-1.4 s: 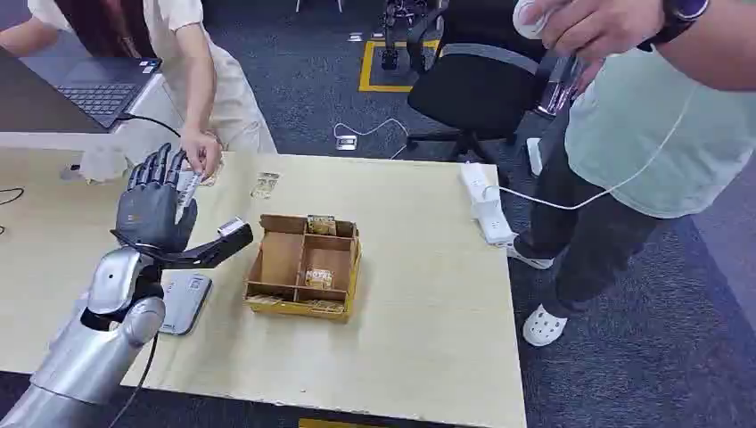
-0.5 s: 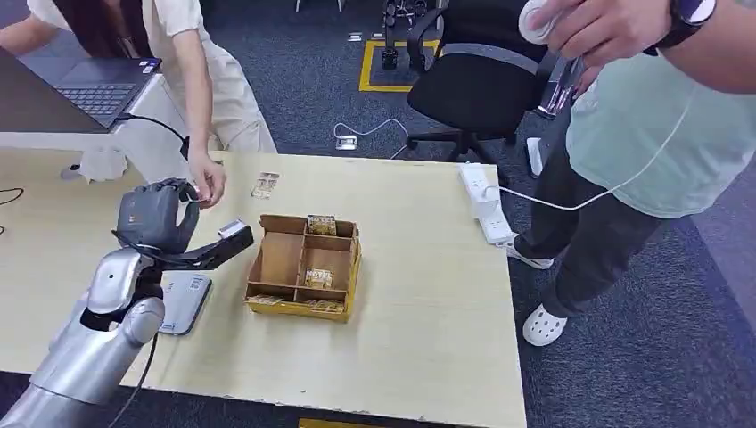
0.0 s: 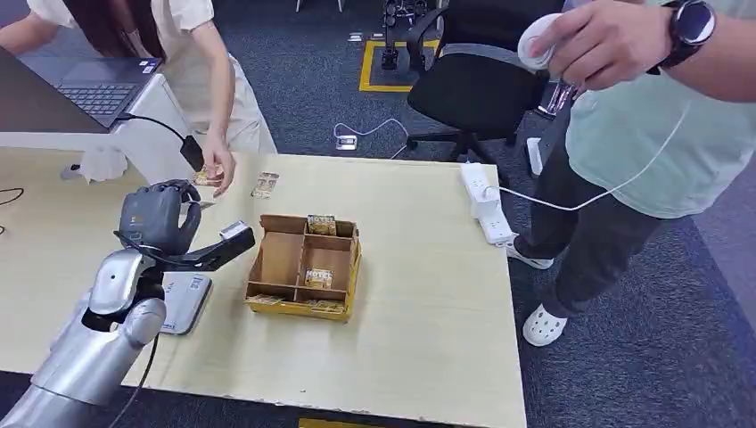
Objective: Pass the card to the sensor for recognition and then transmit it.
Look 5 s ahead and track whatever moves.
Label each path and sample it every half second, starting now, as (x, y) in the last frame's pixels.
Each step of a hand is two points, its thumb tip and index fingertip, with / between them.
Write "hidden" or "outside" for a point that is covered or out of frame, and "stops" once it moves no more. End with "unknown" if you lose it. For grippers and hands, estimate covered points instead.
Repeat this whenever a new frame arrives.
white card: (183, 208) hidden hidden hidden hidden hidden (158, 309) (162, 311) (170, 305) (159, 233) (157, 197)
robot hand: (195, 203)/(194, 193) (190, 214)/(190, 205) (185, 225)/(186, 216) (177, 249)/(178, 241) (169, 274)/(171, 265) (161, 290)/(164, 281) (160, 310)/(163, 300) (167, 317)/(170, 307) (176, 312)/(179, 302) (172, 233)/(174, 226) (168, 195)/(170, 188)
human hand (woman in white) on the left: (210, 175)/(217, 194) (221, 168)/(235, 182) (231, 160)/(253, 170) (234, 157)/(260, 166) (232, 157)/(259, 166) (232, 157)/(259, 166) (232, 157)/(260, 166) (235, 157)/(262, 166) (238, 154)/(263, 166) (219, 133)/(245, 158) (206, 169)/(210, 183)
human hand (with wristwatch) on the right: (547, 24)/(529, 51) (553, 72)/(537, 100) (560, 121)/(544, 148) (572, 166)/(559, 193) (584, 186)/(572, 213) (592, 194)/(580, 223) (593, 192)/(580, 219) (573, 139)/(558, 163) (559, 36)/(542, 63) (542, 4)/(529, 24) (545, 0)/(530, 9)

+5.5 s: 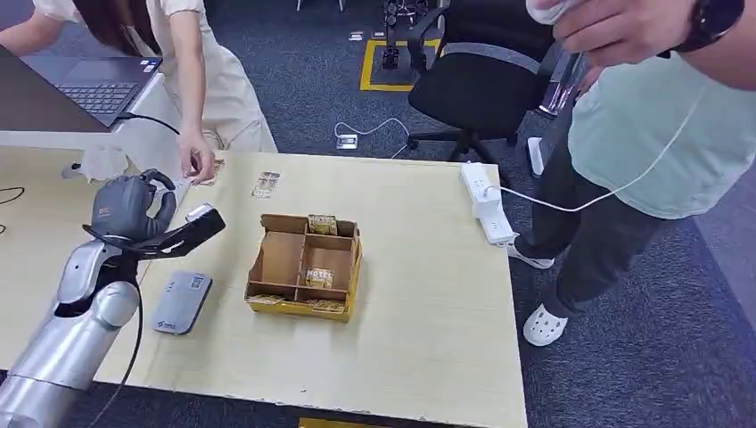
white card: (174, 189) (195, 179) (212, 169) (229, 159) (238, 154) stops
robot hand: (170, 194)/(172, 187) (182, 200)/(171, 156) (183, 220)/(189, 164) (184, 240)/(207, 172) (196, 262)/(231, 188) (224, 286)/(265, 218) (248, 318)/(290, 254) (255, 327)/(292, 264) (256, 326)/(285, 261) (256, 326)/(280, 260) (256, 329)/(278, 263)
human hand (woman in white) on the left: (187, 174)/(196, 181) (210, 167)/(215, 170) (223, 156)/(229, 161) (236, 146)/(243, 151) (243, 140)/(251, 146) stops
human hand (with wristwatch) on the right: (549, 0)/(535, 5) (585, 0)/(578, 8) outside outside outside (665, 0)/(657, 4) (639, 0)/(628, 7) (614, 14)/(597, 34) (602, 31)/(584, 54) (599, 40)/(582, 64) (600, 46)/(582, 71)

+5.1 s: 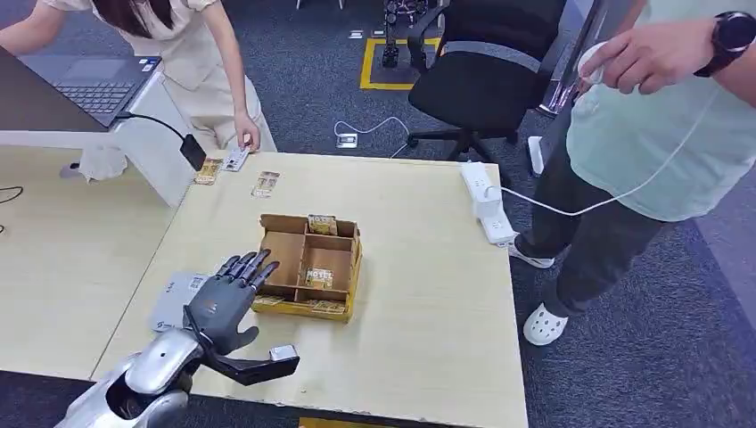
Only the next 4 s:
yellow hotel card: (265, 300) (265, 300) (259, 304) (231, 276) (204, 249) (186, 221) (178, 196) (178, 175) (177, 163)
robot hand: (256, 330)/(278, 264) (256, 322)/(274, 273) (250, 307)/(259, 294) (221, 272)/(230, 262) (192, 236)/(201, 229) (173, 206)/(182, 200) (162, 180)/(173, 174) (160, 166)/(169, 159) (158, 157)/(167, 150)
human hand (woman in white) on the left: (241, 145)/(249, 149) (241, 145)/(249, 149) (241, 145)/(249, 149) (241, 141)/(249, 147) (242, 138)/(248, 144) (213, 149)/(231, 165) (174, 166)/(207, 193) (178, 163)/(199, 182) (180, 161)/(194, 176)
human hand (with wristwatch) on the right: (600, 47)/(582, 72) (604, 48)/(587, 74) (606, 50)/(588, 77) outside outside outside outside outside (628, 54)/(604, 92)

